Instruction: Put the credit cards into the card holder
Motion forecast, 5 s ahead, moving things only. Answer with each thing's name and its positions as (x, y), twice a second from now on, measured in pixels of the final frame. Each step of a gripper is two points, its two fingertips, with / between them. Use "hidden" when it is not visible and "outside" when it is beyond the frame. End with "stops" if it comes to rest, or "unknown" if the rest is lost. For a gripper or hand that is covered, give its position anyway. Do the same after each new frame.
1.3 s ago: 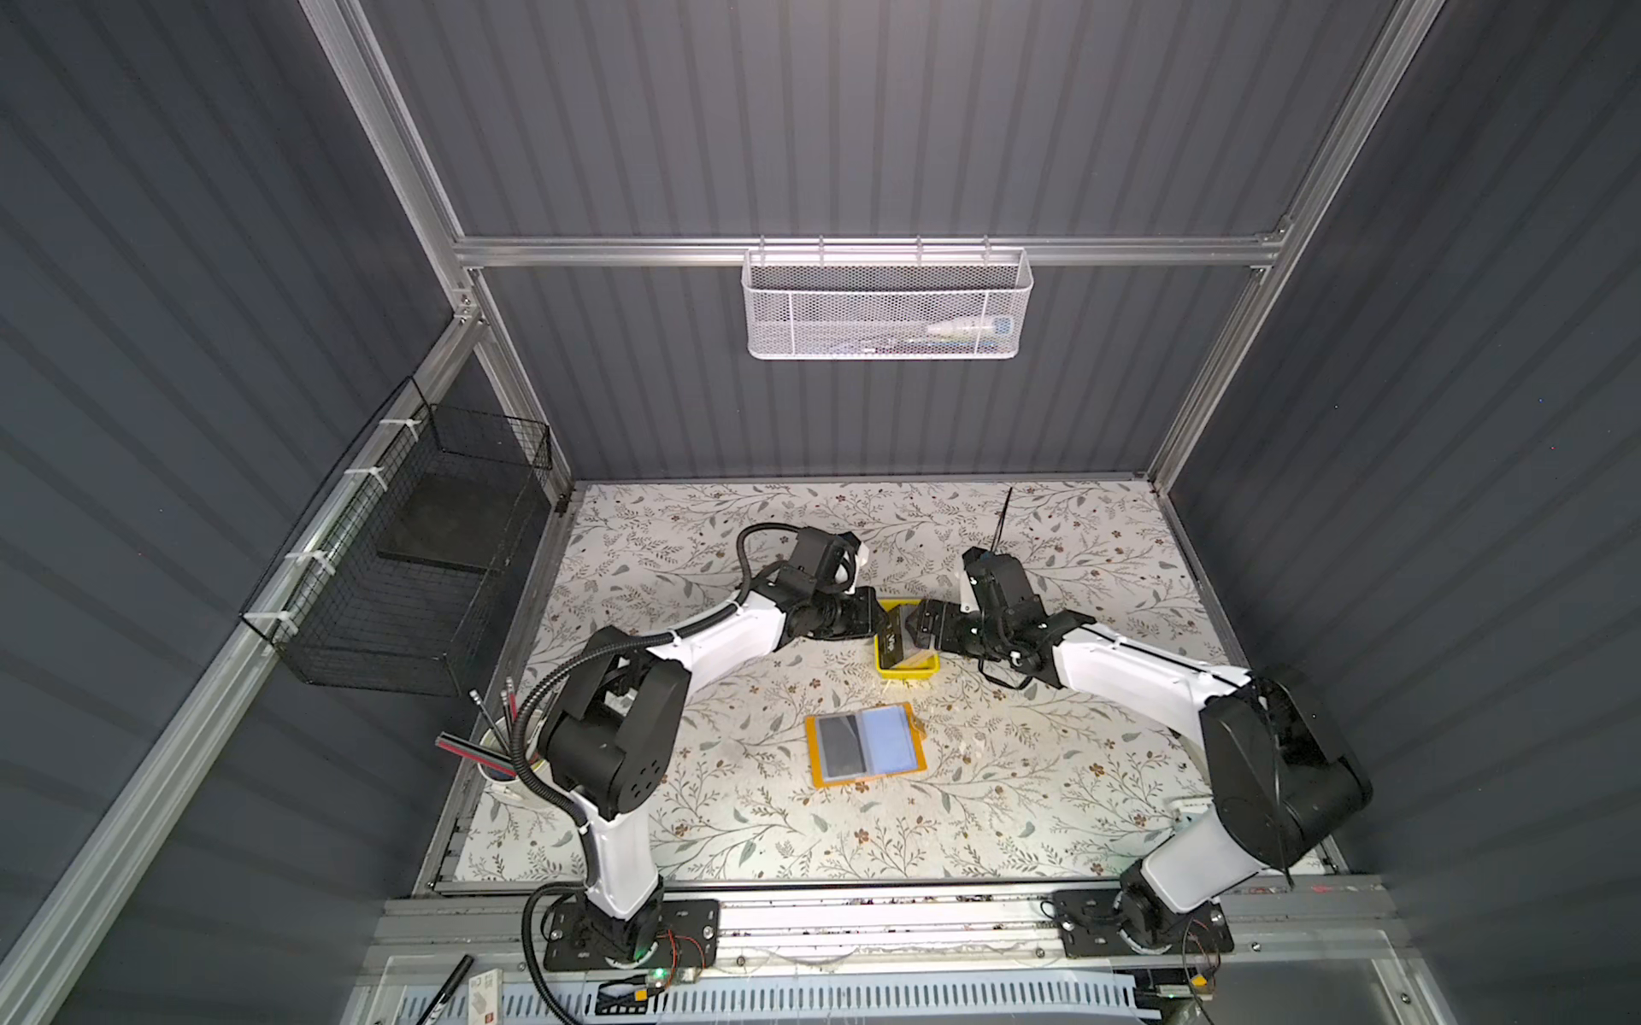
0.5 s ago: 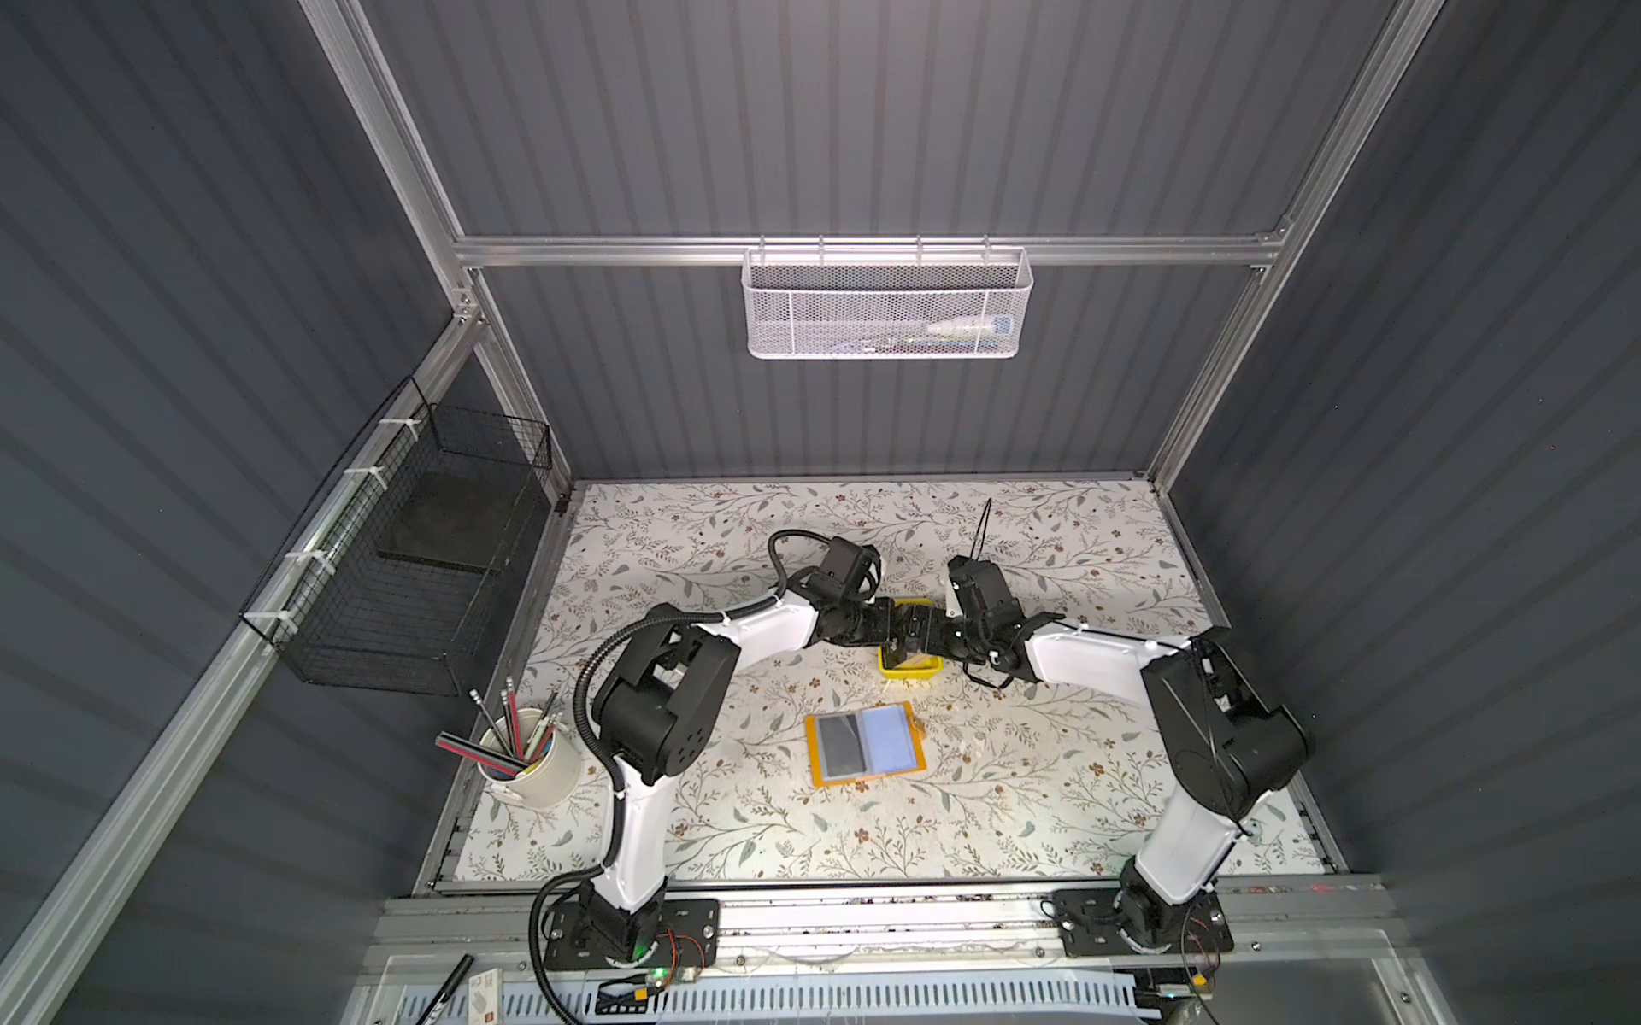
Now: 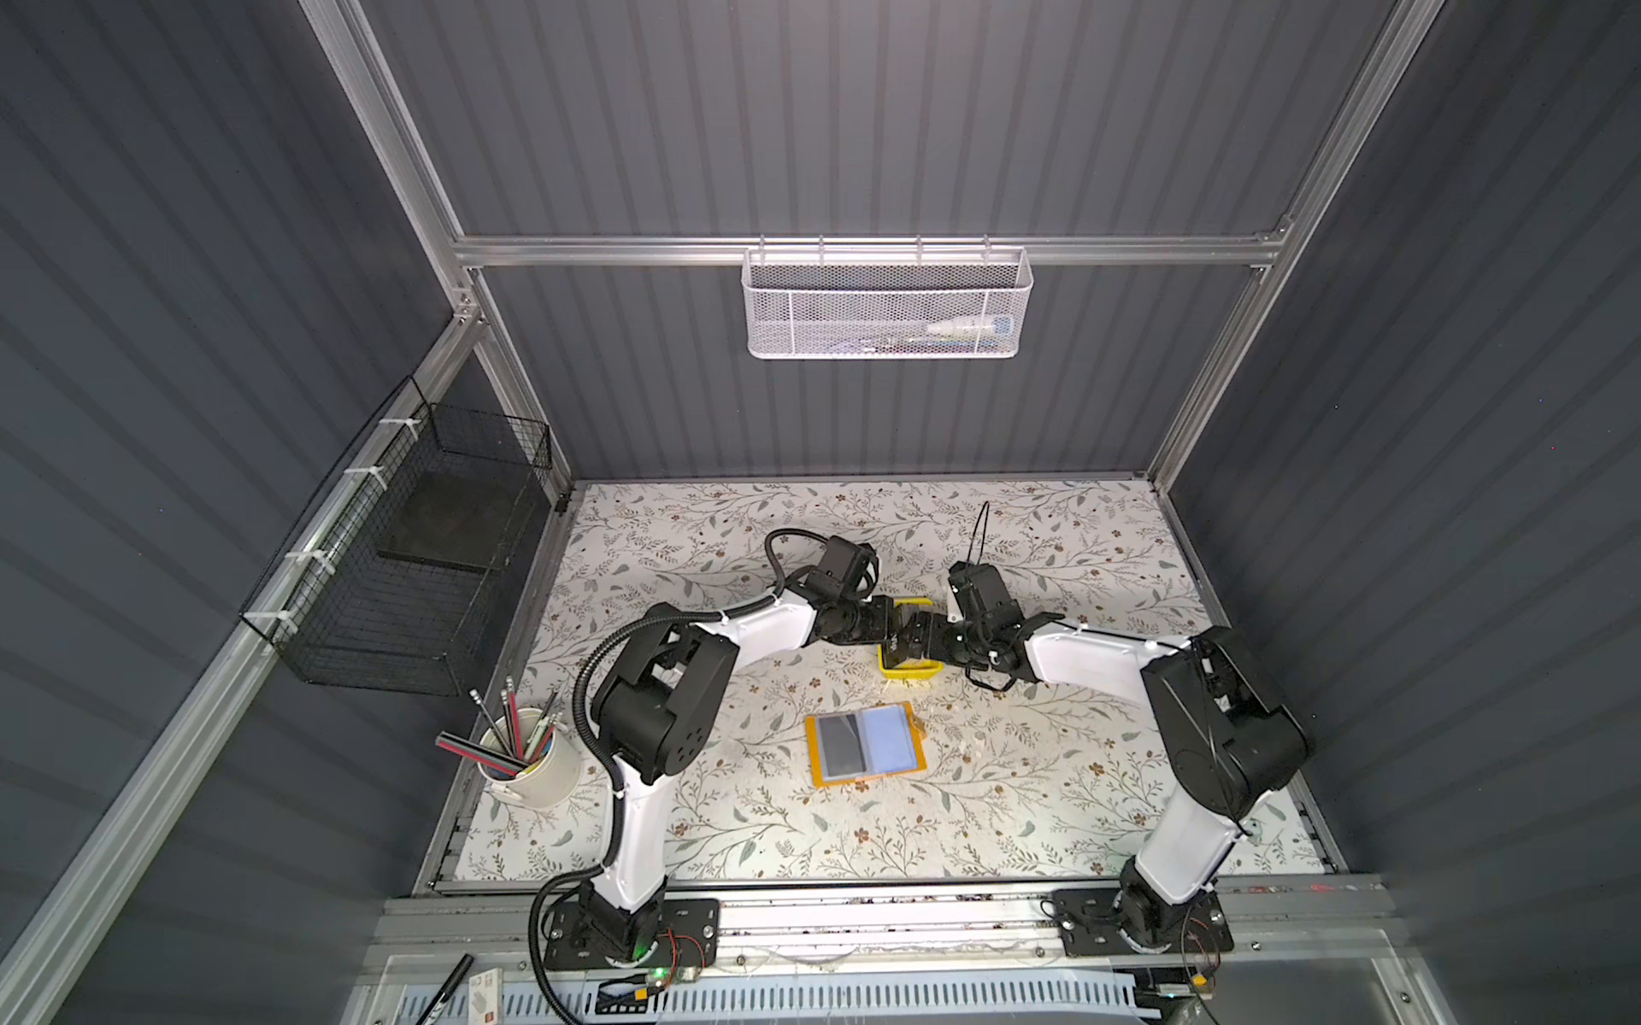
black credit card: (892, 635) (892, 635) (892, 635) (892, 635) (892, 635) (893, 636) (896, 640) (905, 652) (913, 664) (910, 676) (900, 679)
left gripper: (900, 618)/(895, 635) (901, 619)/(896, 637) (902, 621)/(897, 639) (903, 623)/(897, 641) (905, 623)/(899, 641) (903, 623)/(897, 641) (902, 627)/(897, 644) (897, 646)/(894, 660) (892, 665)/(891, 677) stops
right gripper: (903, 630)/(903, 648) (903, 629)/(903, 647) (904, 627)/(904, 645) (905, 625)/(905, 643) (911, 627)/(911, 645) (905, 636)/(905, 653) (905, 641)/(905, 656) (915, 658)/(915, 670) (925, 674)/(925, 684) (923, 689)/(923, 697) (913, 692)/(913, 700)

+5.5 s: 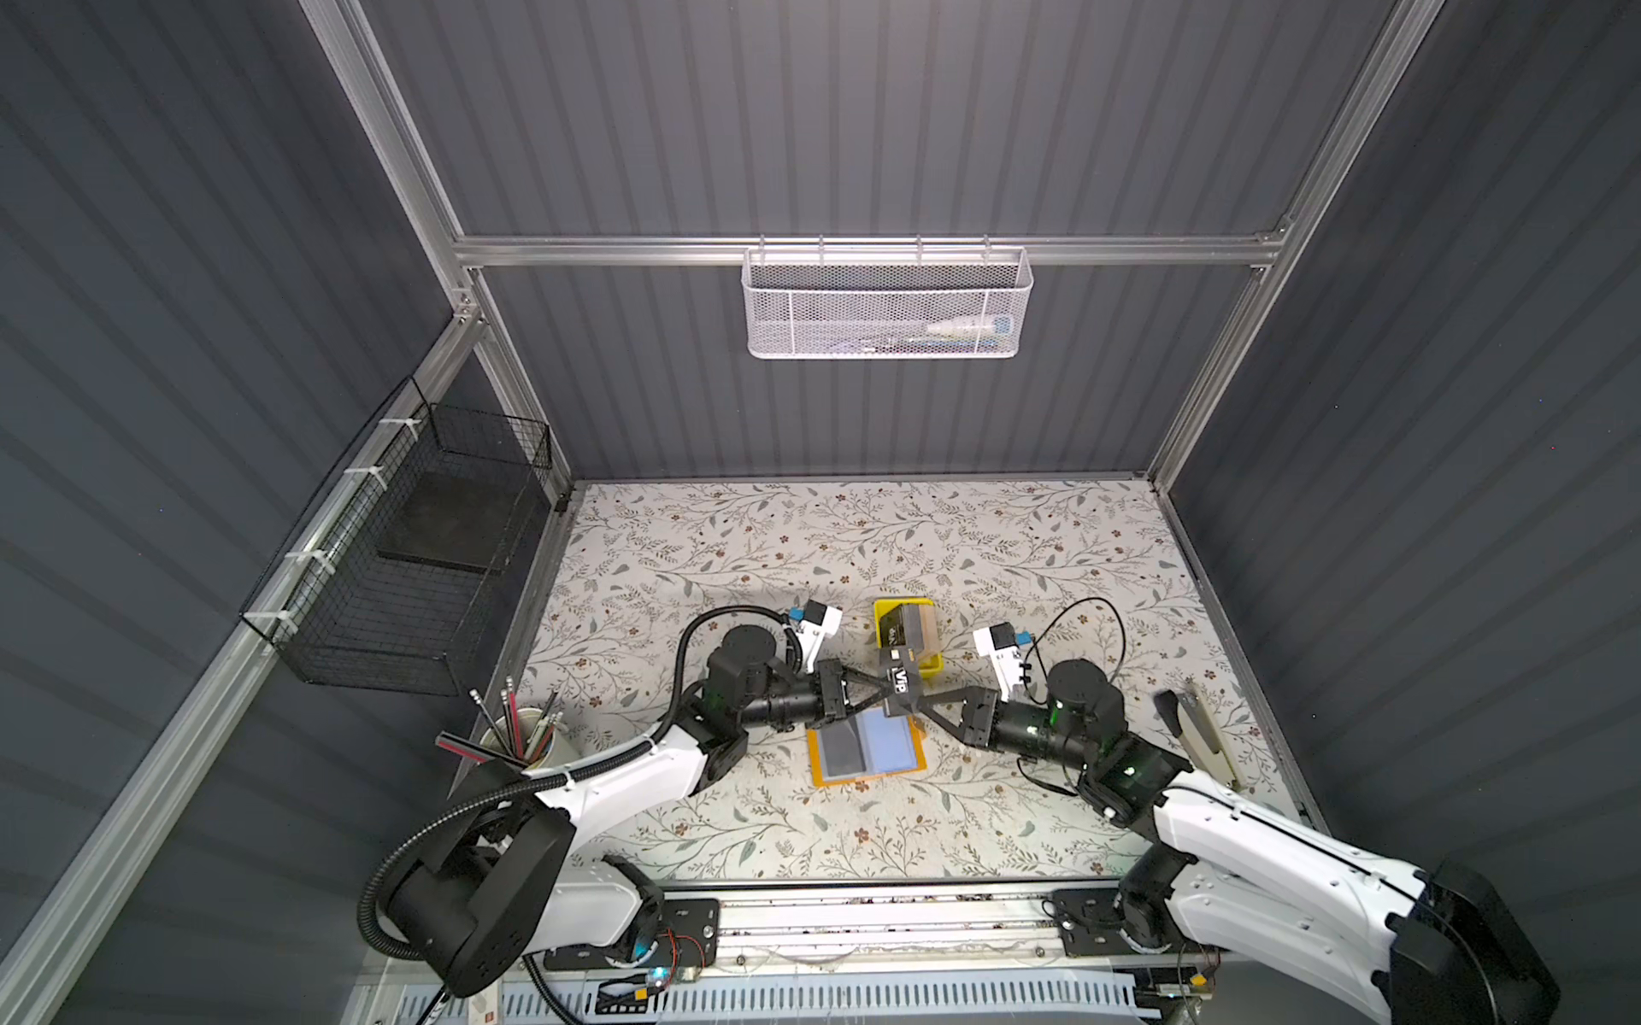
black credit card: (897, 679) (868, 716) (852, 732) stops
left gripper: (892, 682)/(892, 689) (863, 716)/(863, 726) (848, 733)/(848, 744) stops
right gripper: (910, 692)/(910, 702) (914, 727)/(914, 737) (915, 744)/(915, 755) stops

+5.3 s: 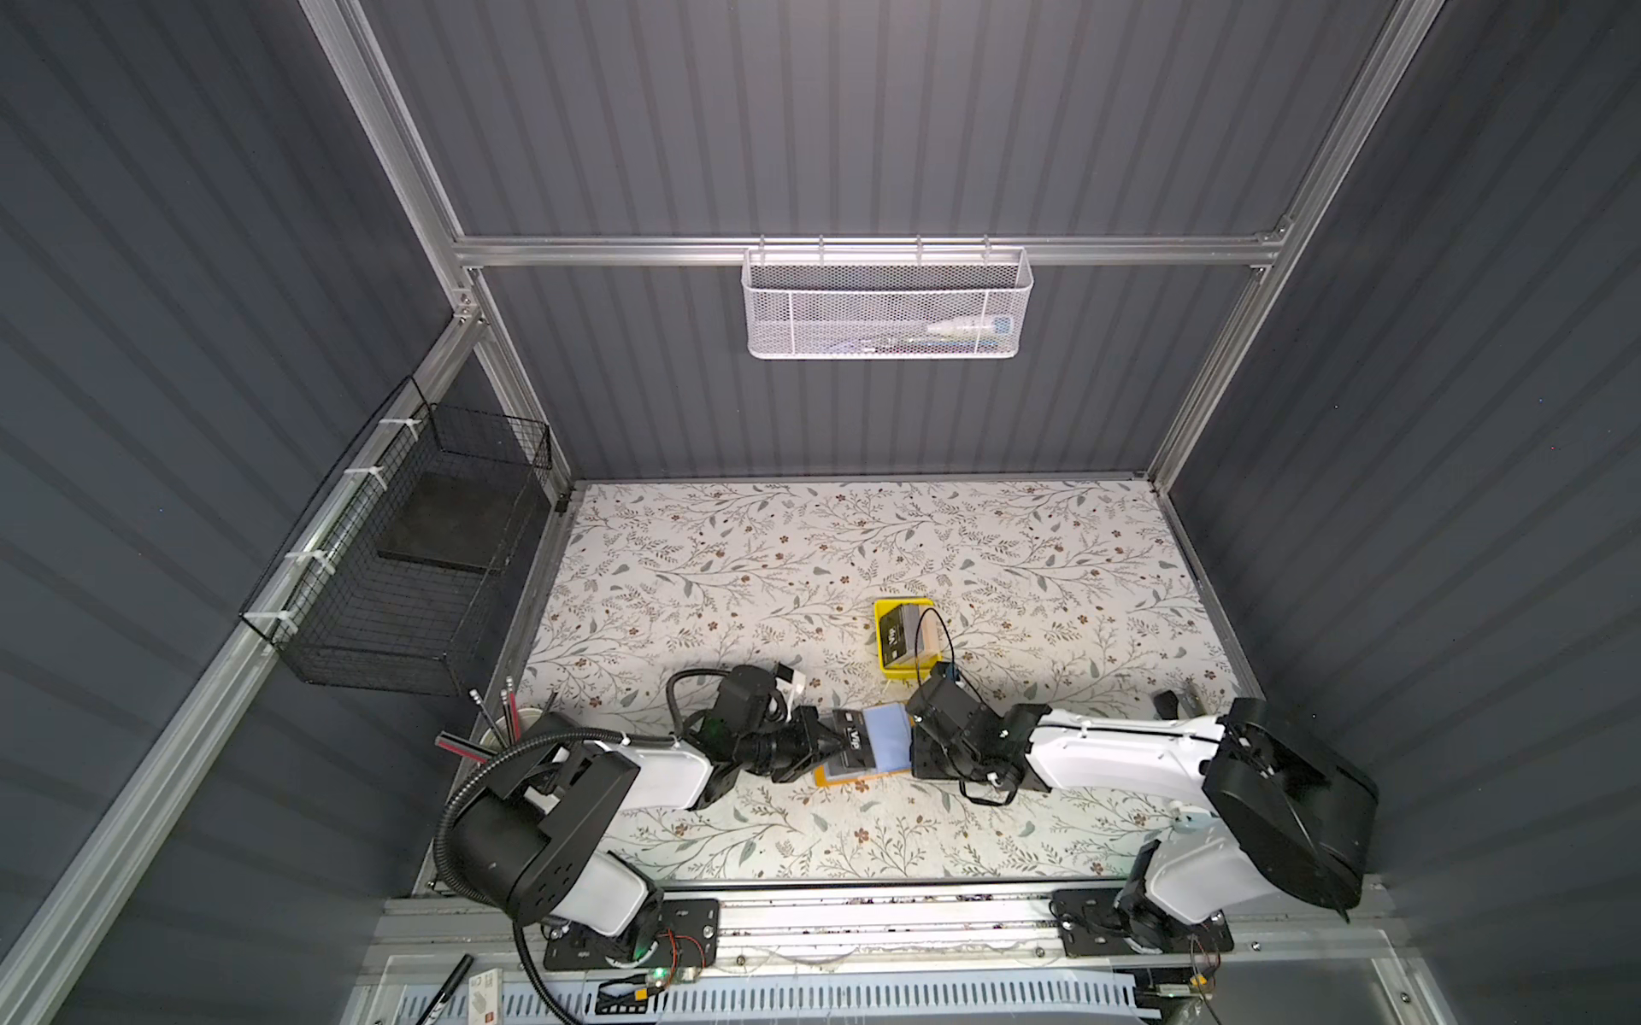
left gripper: (846, 738)/(846, 746) (849, 738)/(849, 746) (850, 739)/(850, 747) (854, 741)/(854, 748) (859, 740)/(858, 748) (857, 738)/(856, 745) (856, 735)/(854, 743) (862, 735)/(860, 743) (837, 738)/(834, 746) (815, 748)/(810, 755) (836, 736)/(831, 745)

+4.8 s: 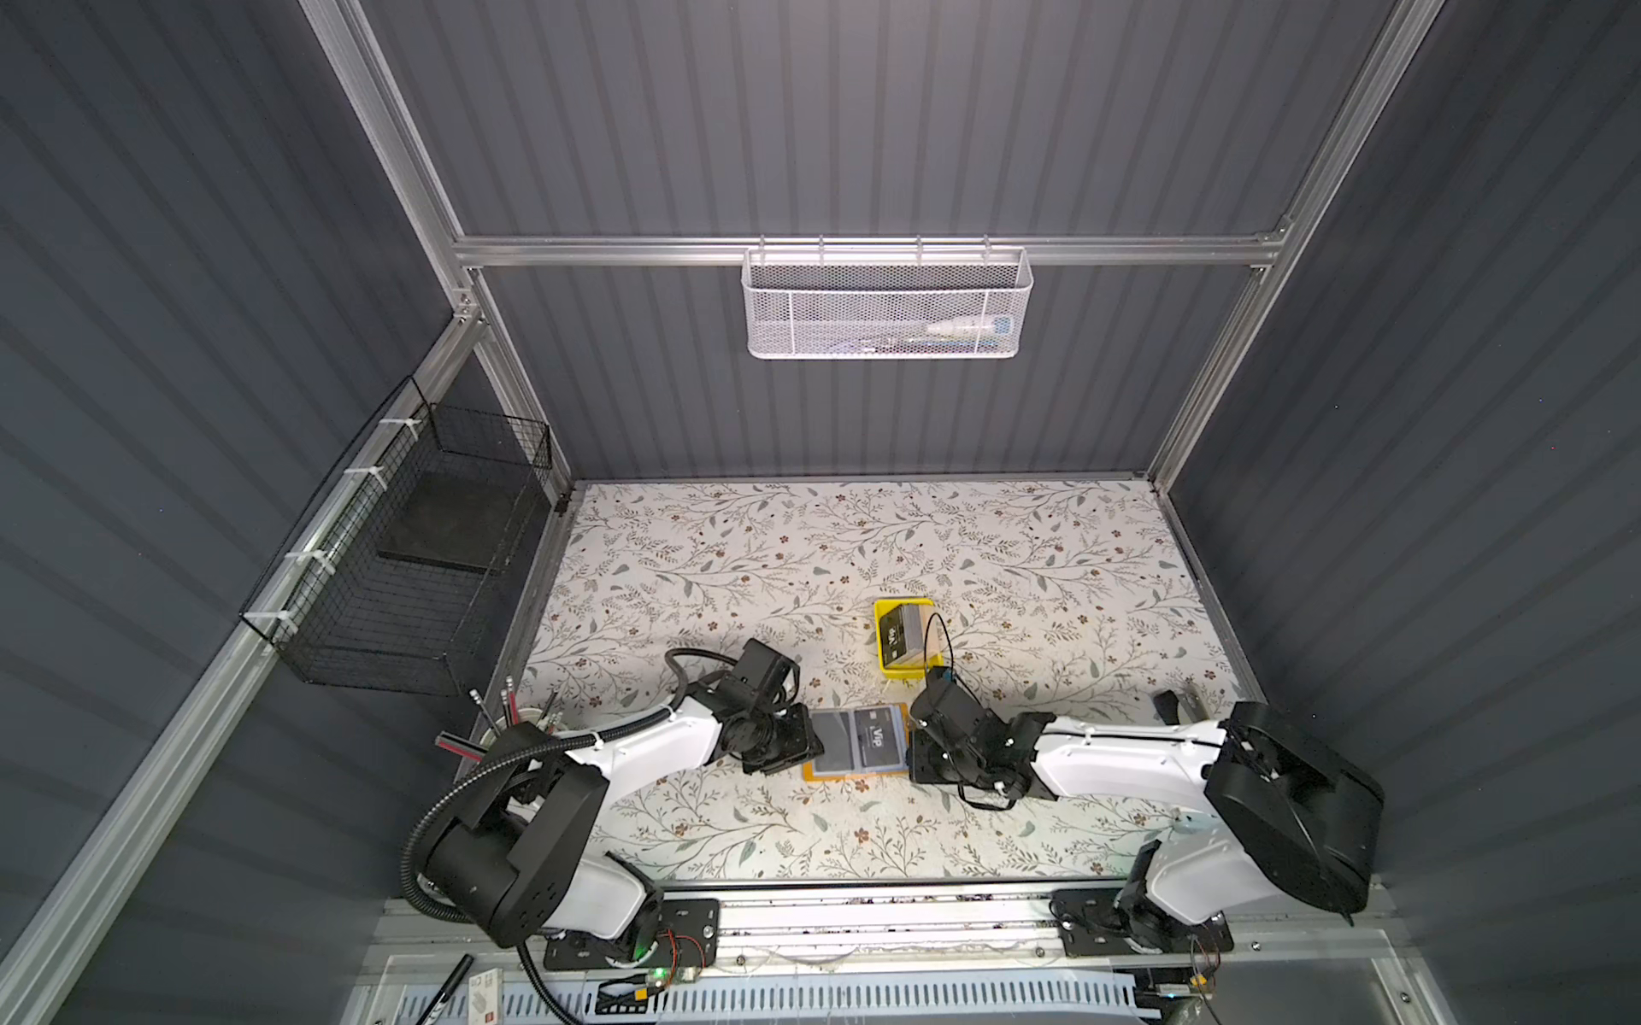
left gripper: (820, 746)/(815, 753) (859, 723)/(854, 733) (892, 730)/(887, 741) (889, 739)/(883, 750) stops
right gripper: (910, 753)/(910, 766) (910, 753)/(910, 766) (915, 753)/(915, 766) (919, 737)/(919, 752) (915, 727)/(915, 742) (907, 721)/(907, 737) (901, 721)/(901, 736) stops

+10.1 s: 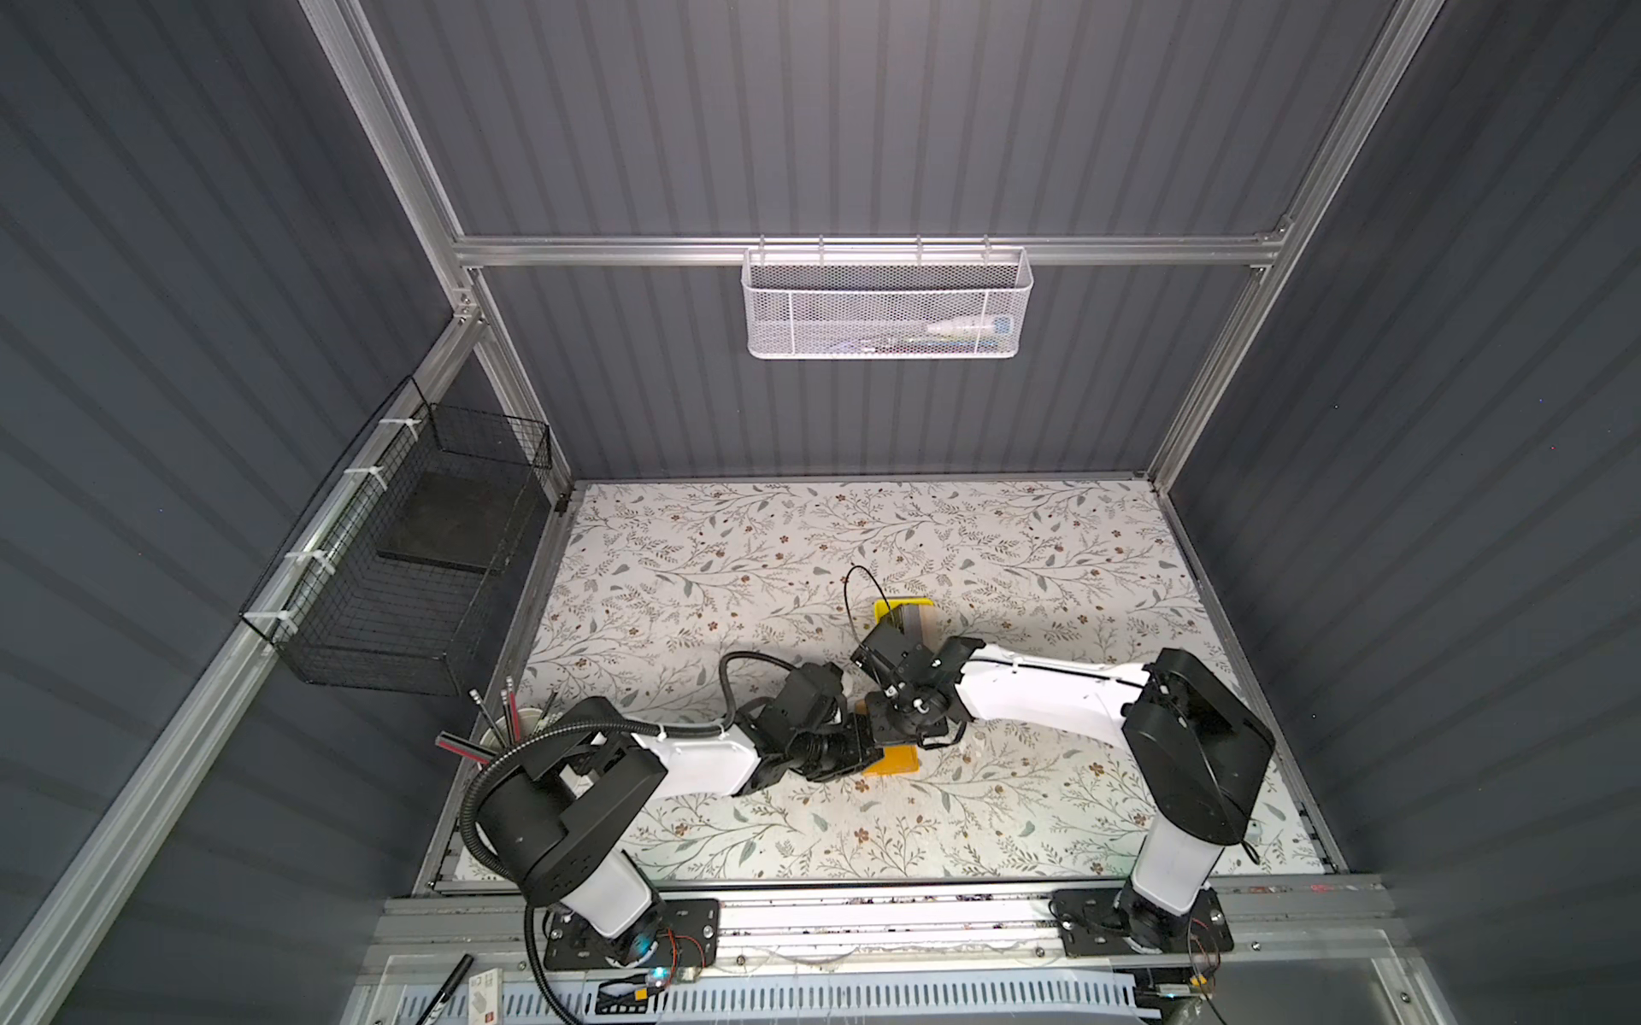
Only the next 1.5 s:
left gripper: (882, 748)/(877, 758) (876, 714)/(875, 726) (770, 640)/(774, 665) (713, 645)/(716, 673)
right gripper: (877, 720)/(882, 733) (915, 675)/(918, 697) (1028, 635)/(1024, 661) (1066, 628)/(1061, 651)

